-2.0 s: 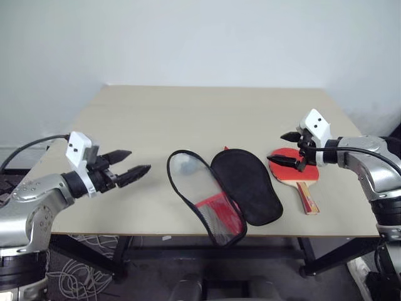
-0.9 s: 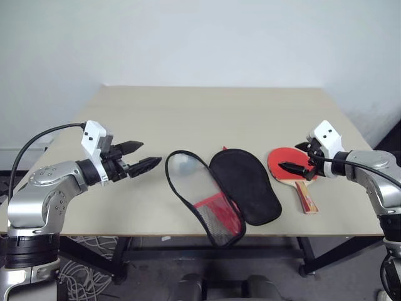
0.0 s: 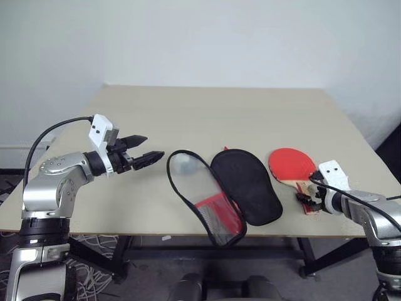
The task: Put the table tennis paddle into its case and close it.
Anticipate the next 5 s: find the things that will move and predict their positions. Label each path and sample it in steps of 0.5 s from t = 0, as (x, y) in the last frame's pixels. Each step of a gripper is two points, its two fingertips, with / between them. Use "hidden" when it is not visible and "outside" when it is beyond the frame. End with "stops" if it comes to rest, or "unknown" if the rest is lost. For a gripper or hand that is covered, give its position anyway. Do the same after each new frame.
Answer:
red table tennis paddle: (295, 174) (294, 174) (273, 152) (249, 169) (243, 176) stops
red and black paddle case: (224, 191) (224, 191) (224, 191) (224, 191) (224, 191) (224, 191) (224, 191) (230, 188) (244, 181) (247, 186) (247, 186)
left gripper: (148, 138)/(165, 152) (150, 137)/(166, 152) (150, 137)/(167, 152) (150, 137)/(167, 152) (150, 137)/(167, 152) (150, 137)/(167, 152) (137, 148)/(154, 163) (166, 163)/(175, 170) (231, 171)/(234, 174) (234, 187)/(237, 191) (232, 206)/(244, 221)
right gripper: (296, 195)/(311, 178) (295, 189)/(307, 185) (275, 170)/(287, 167) (258, 189)/(268, 181) (252, 195)/(262, 186) (247, 195)/(265, 177) (267, 165)/(286, 149) (274, 148)/(294, 134) (274, 139)/(295, 124) (277, 134)/(299, 121) (268, 137)/(290, 124)

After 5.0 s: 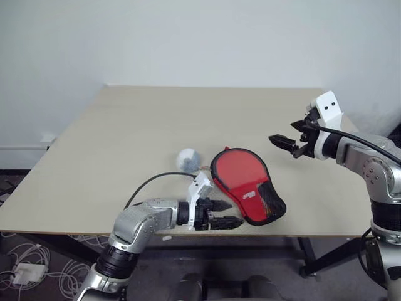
red table tennis paddle: (244, 179) (244, 179) (245, 179) (244, 180) (243, 180) (240, 186) (236, 200) (233, 210) stops
red and black paddle case: (247, 186) (248, 186) (248, 186) (247, 186) (246, 187) (243, 193) (238, 208) (234, 218) stops
blue and white plush zipper charm: (187, 161) (187, 161) (187, 161) (187, 161) (187, 161) (189, 162) (193, 164) (196, 166) stops
left gripper: (232, 206)/(244, 221) (249, 213)/(254, 217) (252, 208)/(256, 211) (246, 208)/(251, 211) (241, 208)/(245, 211) (234, 214)/(238, 218) (224, 229)/(227, 234) (217, 240)/(219, 246) (221, 231)/(223, 237) (227, 217)/(229, 223) (233, 204)/(236, 210)
right gripper: (268, 137)/(290, 124) (263, 139)/(285, 126) (260, 141)/(282, 128) (257, 141)/(279, 129) (254, 142)/(276, 130) (250, 144)/(271, 131) (246, 146)/(267, 134) (242, 149)/(262, 136) (237, 149)/(256, 134) (230, 146)/(248, 131) (223, 144)/(240, 129)

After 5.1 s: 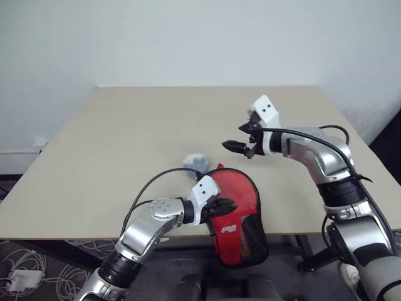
blue and white plush zipper charm: (196, 166) (196, 166) (195, 167) (195, 168) (194, 169) (193, 171) (193, 170) (194, 171) (195, 167) (197, 161) (219, 158)
left gripper: (234, 201)/(237, 207) (232, 204)/(235, 208) (232, 204)/(234, 209) (231, 204)/(233, 209) (231, 204)/(233, 209) (230, 203)/(234, 208) (228, 199)/(231, 204) (225, 194)/(228, 199) (226, 194)/(230, 199) stops
right gripper: (221, 144)/(238, 128) (192, 160)/(205, 143) (183, 162)/(197, 148) (184, 160)/(200, 147) (186, 164)/(201, 150) (187, 175)/(199, 162) (191, 170)/(198, 163) (191, 170)/(198, 164) (192, 165)/(199, 160) (193, 158)/(200, 154) (215, 157)/(223, 152)

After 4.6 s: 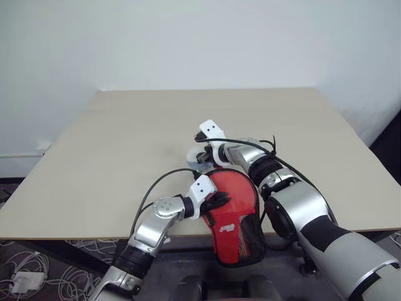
red table tennis paddle: (232, 209) (234, 209) (235, 209) (238, 209) (241, 209) (244, 210) stops
red and black paddle case: (232, 216) (234, 216) (236, 216) (238, 216) (242, 216) (244, 217) stops
blue and white plush zipper charm: (200, 159) (224, 158) (248, 158) (272, 160) (289, 177) (298, 196) (302, 210) (304, 220) (302, 215) (297, 201) (296, 230)
left gripper: (228, 194)/(231, 199) (230, 194)/(233, 199) (231, 194)/(234, 199) (233, 194)/(237, 199) (237, 194)/(240, 199) stops
right gripper: (196, 157)/(204, 152) (220, 157)/(228, 152) (244, 156)/(252, 152) (268, 158)/(275, 155) (286, 175)/(293, 171) (296, 195)/(303, 188) (300, 210)/(306, 201) (303, 221)/(309, 210) (301, 217)/(306, 205) (294, 203)/(300, 192) (297, 232)/(297, 218)

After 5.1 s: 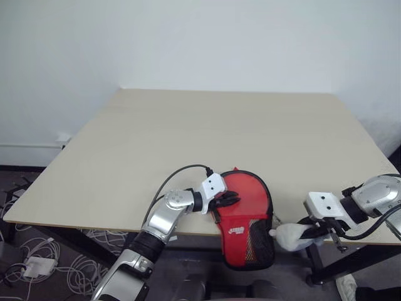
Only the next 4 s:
blue and white plush zipper charm: (296, 236) (300, 258) (294, 236) (292, 242) (294, 265) (298, 282) (301, 295) (291, 268) hidden
left gripper: (239, 194)/(241, 199) (239, 196)/(241, 201) (239, 195)/(241, 201) (241, 196)/(243, 202) (243, 198)/(244, 203) (244, 198)/(245, 204) (244, 198)/(245, 204) (238, 192)/(239, 197) (207, 176)/(215, 189)
right gripper: (299, 238)/(297, 224) (311, 263)/(305, 250) (299, 239)/(296, 226) (296, 243)/(294, 229) (303, 269)/(298, 253) (309, 288)/(303, 274) (315, 300)/(305, 290) (298, 270)/(284, 237) (266, 210)/(262, 179)

